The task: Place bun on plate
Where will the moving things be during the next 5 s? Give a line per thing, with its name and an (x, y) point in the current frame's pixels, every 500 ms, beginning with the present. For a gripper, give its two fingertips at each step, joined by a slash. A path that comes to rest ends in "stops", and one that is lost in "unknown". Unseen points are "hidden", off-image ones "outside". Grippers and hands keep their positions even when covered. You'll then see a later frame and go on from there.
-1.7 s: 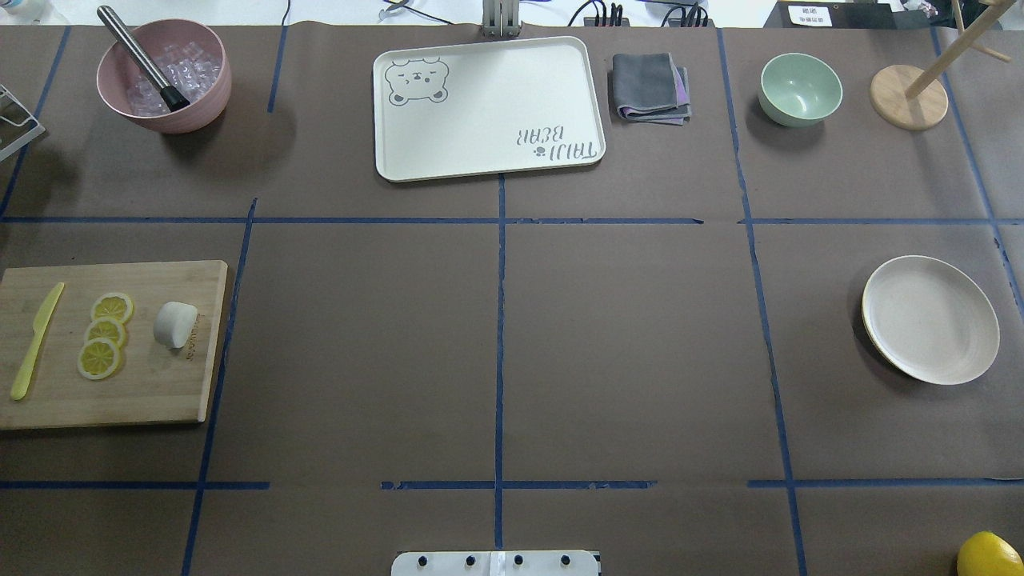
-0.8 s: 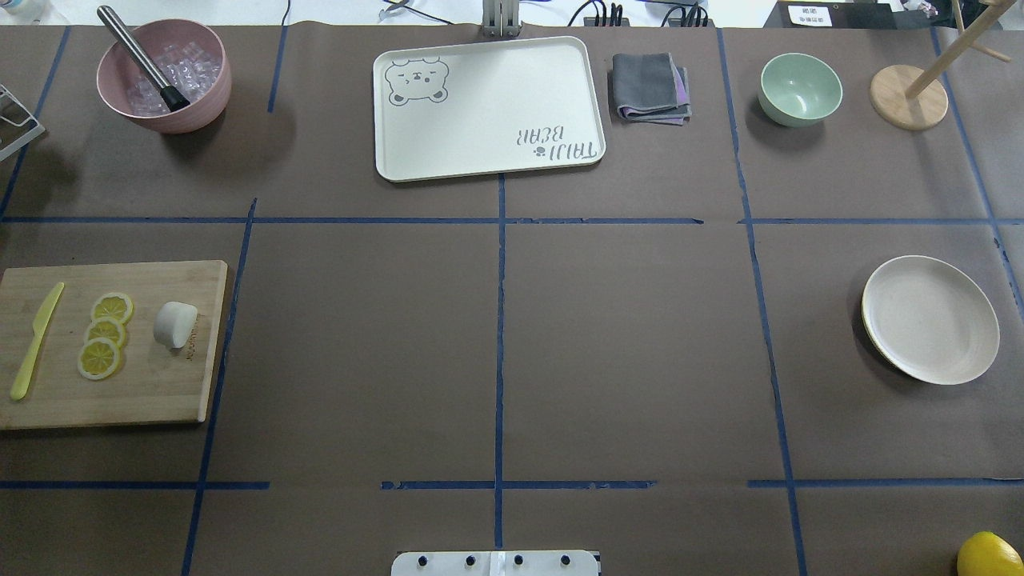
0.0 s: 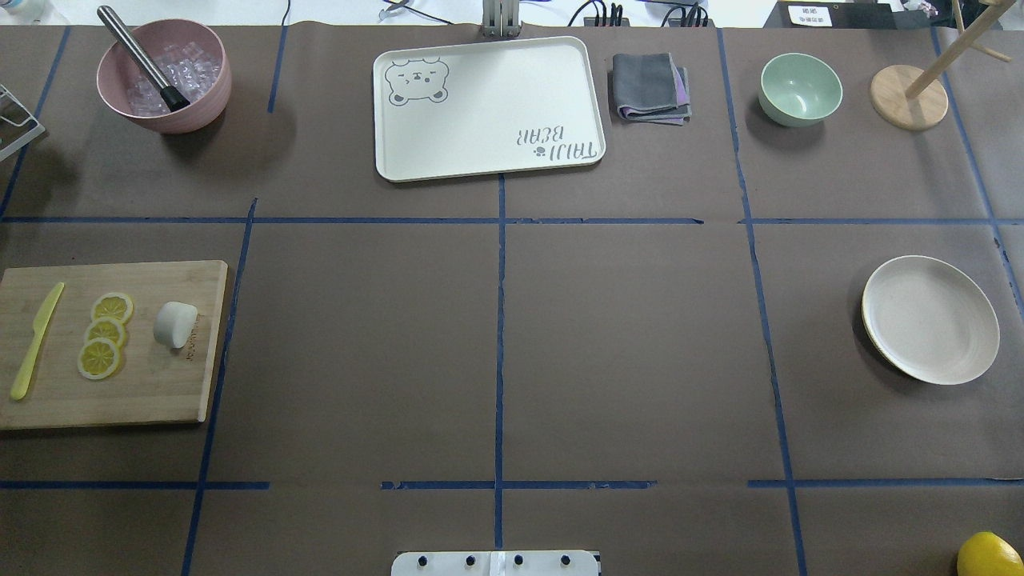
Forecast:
round cream plate: (931, 318) (931, 318) (931, 318) (931, 318) (923, 318) (890, 308) (794, 287) (627, 273) (524, 289) (508, 295) (500, 299)
robot's right gripper: outside outside (984, 302)/outside (963, 312)/(1010, 321) (963, 322)/(989, 326) (958, 320)/(961, 321) (858, 282)/(861, 283) (690, 281)/(693, 282) (590, 299)/(592, 300) (569, 307)/(571, 308) (557, 303)/(580, 311)

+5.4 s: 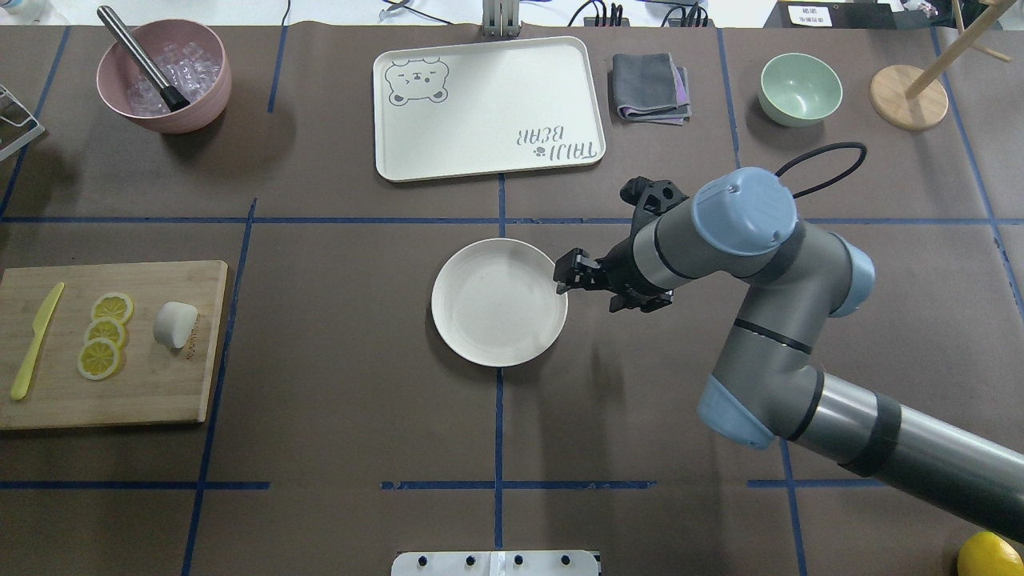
white bun: (176, 325) (176, 325) (176, 325) (176, 325) (176, 325) (178, 324) (191, 318) (220, 306) (342, 297) (475, 310) (496, 304)
robot's left gripper: outside outside/(38, 256) (123, 279)/(178, 295) (141, 290)/(196, 308) (147, 295)/(200, 313) (156, 294)/(206, 311) (169, 298)/(198, 309) (200, 292)/(213, 296) (332, 276)/(346, 277) (456, 310)/(471, 310) (478, 294)/(493, 295)
robot's right gripper: (596, 270)/(648, 292) (739, 225)/(795, 250) (838, 244)/(894, 260) (850, 252)/(907, 266) (852, 254)/(908, 267) (852, 254)/(909, 268) (852, 254)/(909, 267) (852, 254)/(909, 267) (854, 254)/(910, 268) (856, 256)/(913, 270) (863, 262)/(918, 275)

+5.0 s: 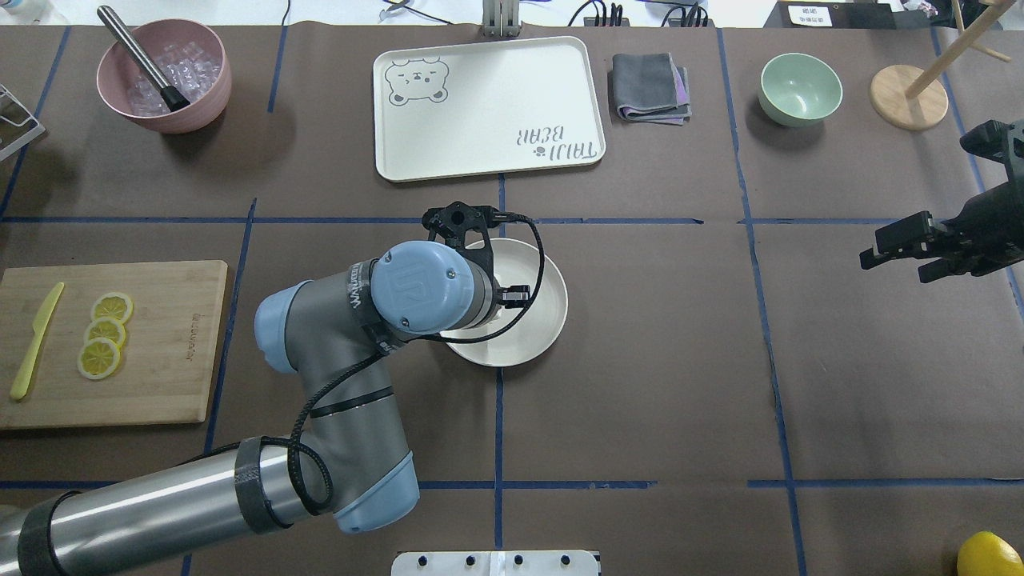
robot's left gripper: (479, 294)/(494, 294) (492, 293)/(508, 294) (491, 297)/(510, 298) (488, 302)/(513, 303) (482, 297)/(521, 300) (467, 279)/(526, 283) (331, 238)/(392, 255) (89, 171)/(146, 201) outside outside outside
robot's right gripper: (863, 262)/(919, 276) (866, 266)/(921, 278) (865, 265)/(920, 278) (865, 266)/(920, 279) (864, 266)/(920, 279) (867, 264)/(922, 277) (919, 253)/(975, 262) outside outside outside outside

